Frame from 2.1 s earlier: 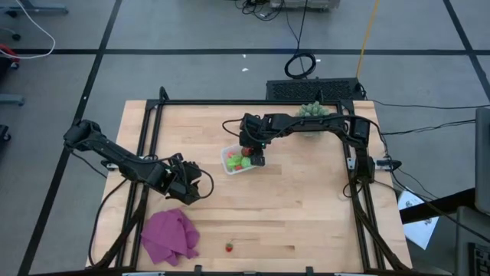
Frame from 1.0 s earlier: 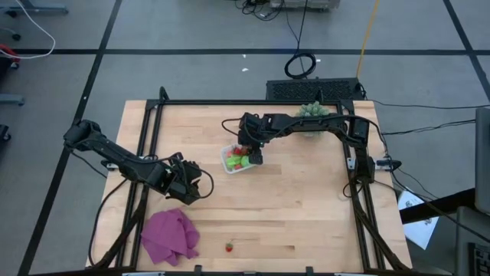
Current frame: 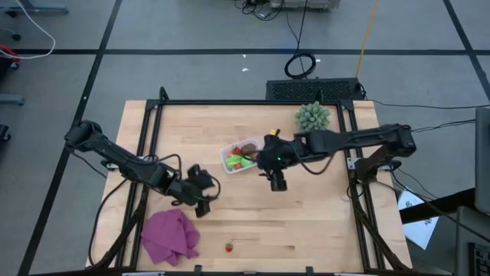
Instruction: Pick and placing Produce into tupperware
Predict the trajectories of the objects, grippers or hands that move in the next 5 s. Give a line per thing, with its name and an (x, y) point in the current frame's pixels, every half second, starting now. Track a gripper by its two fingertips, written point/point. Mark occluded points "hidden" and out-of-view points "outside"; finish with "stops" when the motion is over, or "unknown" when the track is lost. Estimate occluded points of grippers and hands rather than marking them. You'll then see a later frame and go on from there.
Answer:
robot's left gripper: (214, 185)/(217, 197) (222, 232)/(225, 243) (224, 247)/(228, 259) (227, 242)/(232, 254) (229, 243)/(233, 255) (230, 244)/(234, 256) (229, 245)/(233, 256) (230, 243)/(234, 255) (232, 246)/(233, 251) (234, 242)/(236, 247) (230, 236)/(232, 241)

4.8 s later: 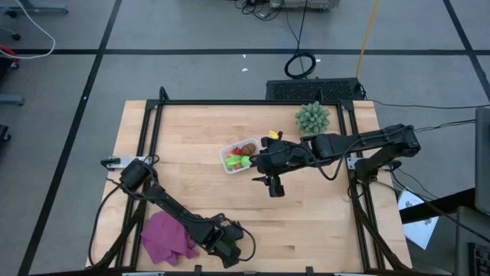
robot's left gripper: (233, 239)/(234, 244) (226, 228)/(228, 233) (218, 193)/(220, 198) (219, 158)/(222, 163) (226, 144)/(228, 150) (228, 146)/(230, 151) (230, 148)/(232, 153) (232, 148)/(234, 153) (229, 148)/(231, 152) stops
robot's right gripper: (252, 179)/(250, 167) (261, 176)/(260, 164) (267, 176)/(266, 165) (269, 177)/(268, 165) (273, 177)/(272, 165) stops

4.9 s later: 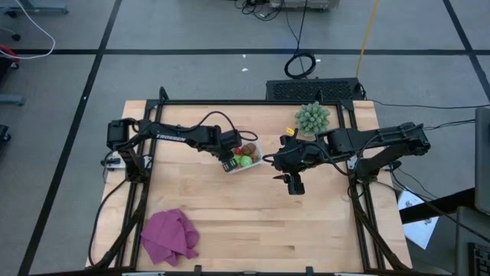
robot's left gripper: (228, 150)/(230, 155) (228, 151)/(231, 157) (228, 147)/(233, 156) (207, 155)/(213, 164) (200, 186)/(205, 196) (190, 160)/(195, 171) (176, 152)/(180, 161) (192, 159)/(196, 169) (194, 141)/(198, 150) (188, 141)/(190, 151) (195, 148)/(196, 158)
robot's right gripper: (273, 177)/(272, 166) (273, 177)/(272, 166) (273, 177)/(272, 166) (273, 177)/(272, 166) (272, 177)/(272, 166) (290, 158)/(290, 146) (324, 168)/(321, 157) (306, 170)/(305, 160) (304, 149)/(305, 139) (325, 153)/(324, 142) (319, 164)/(316, 153)

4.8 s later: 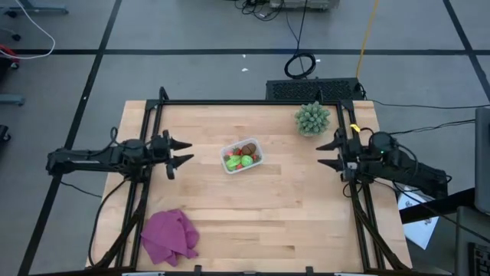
robot's right gripper: (319, 159)/(317, 149) (313, 160)/(312, 150) (311, 156)/(310, 146) (311, 161)/(310, 150) (308, 158)/(308, 149) stops

